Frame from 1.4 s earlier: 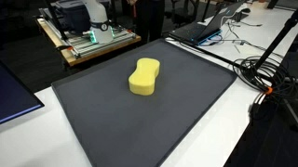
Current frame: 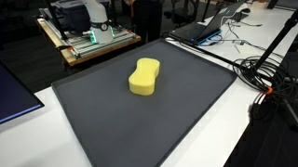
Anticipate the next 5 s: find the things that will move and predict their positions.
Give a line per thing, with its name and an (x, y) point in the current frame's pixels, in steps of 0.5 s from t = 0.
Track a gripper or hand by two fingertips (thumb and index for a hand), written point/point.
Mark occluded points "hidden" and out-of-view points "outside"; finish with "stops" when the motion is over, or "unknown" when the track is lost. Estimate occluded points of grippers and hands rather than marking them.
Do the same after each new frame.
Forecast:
hand on the left: (134, 1)/(131, 4) (134, 1)/(132, 4) (135, 2)/(132, 5) (136, 2)/(133, 5) (138, 2)/(135, 5) (139, 3)/(136, 6) (140, 3)/(136, 7) (139, 4)/(135, 8) (136, 4)/(133, 8) outside outside
hand on the right: outside outside outside outside (169, 0)/(165, 3) (170, 2)/(167, 8) (165, 6)/(162, 14) (154, 8)/(152, 18) (146, 11)/(144, 20) outside outside
gripper: (163, 3)/(173, 4) (161, 26)/(172, 27) (166, 31)/(176, 34) (174, 33)/(185, 38) (178, 37)/(193, 42) (176, 39)/(194, 46) (171, 39)/(191, 50) (164, 50)/(188, 59) (153, 64)/(181, 65) (140, 66)/(166, 60) (137, 66)/(163, 60)

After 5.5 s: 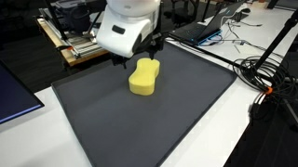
gripper: (124, 67)/(149, 59) (115, 77)/(136, 64) (108, 81)/(128, 66) (109, 83)/(129, 69) (108, 84)/(128, 72) (98, 77)/(117, 66) (104, 63)/(121, 53) (105, 57)/(120, 47) (104, 54)/(118, 44) (106, 58)/(120, 52) (112, 54)/(125, 51)

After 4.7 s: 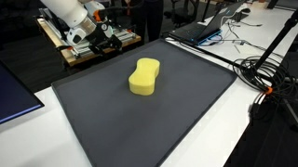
gripper: (107, 57)/(121, 54) (118, 48)/(132, 45) (131, 37)/(146, 35) (136, 28)/(152, 28) (139, 20)/(155, 21) (144, 22)/(158, 21) (151, 23)/(164, 20) (155, 39)/(169, 35) (152, 57)/(167, 53) (148, 66)/(163, 61) (149, 65)/(164, 61)

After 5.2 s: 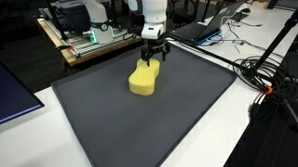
yellow sponge: (144, 77) (144, 77) (144, 76) (144, 76) (142, 75) (140, 75) (139, 76) (139, 76) (138, 77) stops
gripper: (149, 66)/(163, 61) (149, 67)/(161, 62) (148, 69)/(157, 63) (149, 70)/(155, 65) (152, 69)/(154, 67) (153, 68)/(154, 67) (153, 68)/(154, 67) (153, 68)/(154, 67) (152, 68)/(154, 67) (146, 63)/(153, 59) (143, 55)/(154, 49)

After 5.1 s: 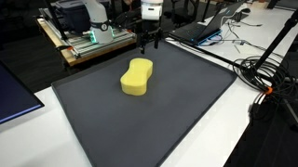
gripper: (143, 54)/(155, 49) (141, 53)/(156, 50) (137, 58)/(154, 56) (133, 58)/(151, 55) (127, 61)/(145, 55) (127, 63)/(143, 55) (127, 63)/(143, 54) (139, 53)/(156, 48) (145, 46)/(161, 45) (152, 39)/(165, 41) (159, 45)/(170, 49)

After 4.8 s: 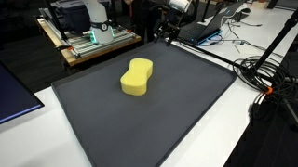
gripper: (156, 43)/(167, 46) (159, 45)/(171, 50) (156, 43)/(166, 51) (154, 43)/(162, 52) (146, 45)/(154, 54) (140, 51)/(148, 56) (134, 52)/(143, 53) (125, 56)/(137, 54) (124, 56)/(136, 54) (122, 64)/(133, 57) (117, 61)/(128, 51)

